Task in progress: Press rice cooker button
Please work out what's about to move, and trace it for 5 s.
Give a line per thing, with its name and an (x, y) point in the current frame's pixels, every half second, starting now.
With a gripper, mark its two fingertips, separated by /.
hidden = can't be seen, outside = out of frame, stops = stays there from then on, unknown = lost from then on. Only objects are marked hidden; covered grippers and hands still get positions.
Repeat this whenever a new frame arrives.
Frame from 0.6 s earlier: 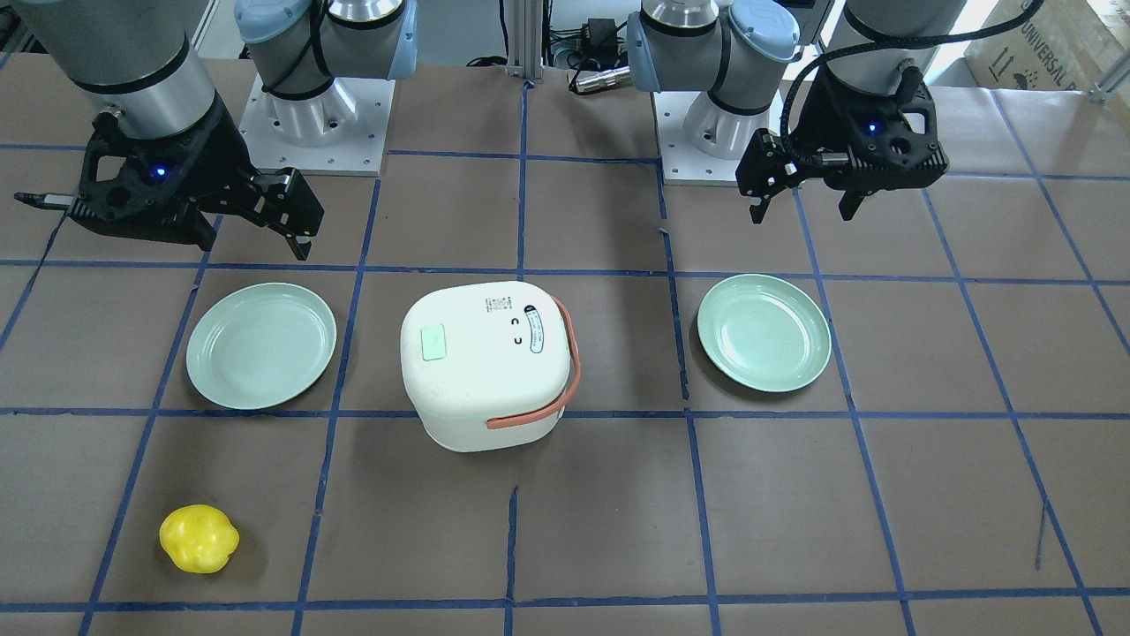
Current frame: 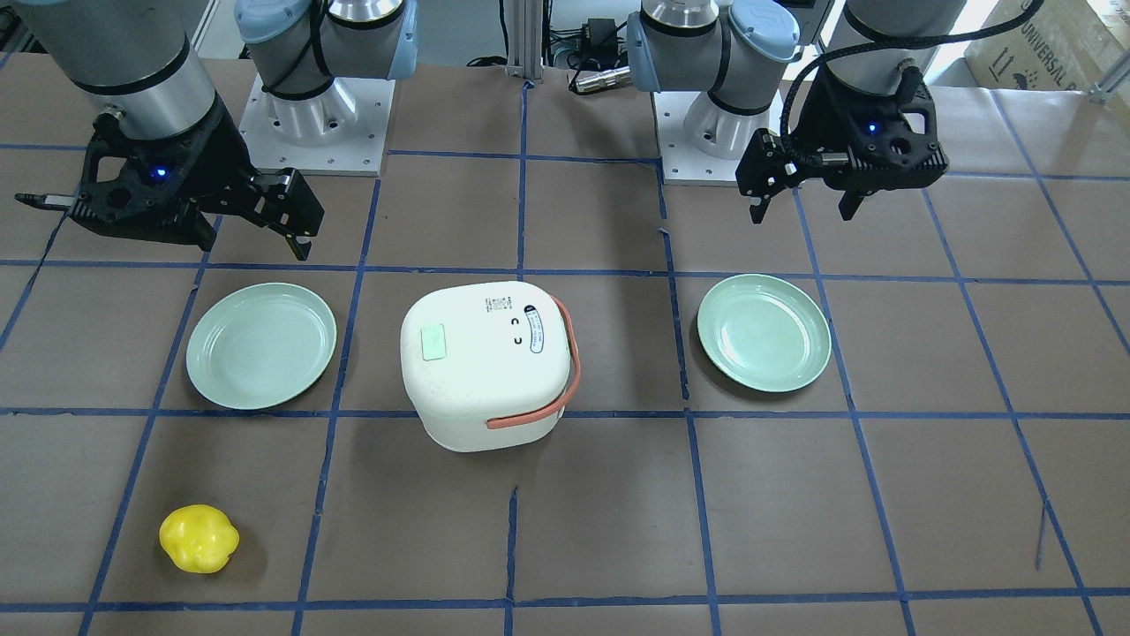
robot's right gripper: (301, 254)/(214, 244) (302, 254)/(218, 245) (291, 256)/(260, 253) (359, 251)/(359, 251) (404, 266)/(404, 266) (411, 288)/(411, 288) (414, 316)/(414, 316) (419, 333)/(419, 333) (431, 345)/(431, 345) (432, 353)/(432, 353) (433, 358)/(433, 358)

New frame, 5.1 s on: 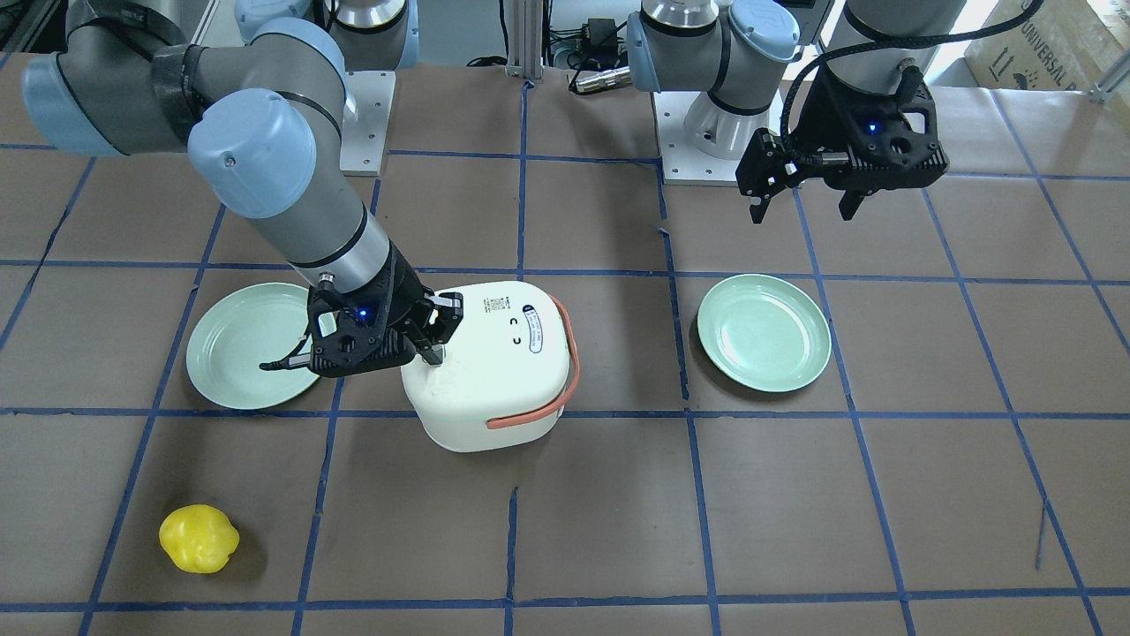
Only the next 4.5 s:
white rice cooker lid: (484, 339) (484, 334) (485, 329) (498, 317) (549, 286) stops
robot's right gripper: (433, 359)/(433, 359) (433, 360)/(433, 360) (427, 332)/(427, 332) (420, 288)/(396, 292) (334, 259)/(248, 260) (293, 243)/(202, 238) (309, 215)/(221, 212) (314, 209)/(227, 207) (313, 217)/(226, 215) (307, 232)/(218, 230)

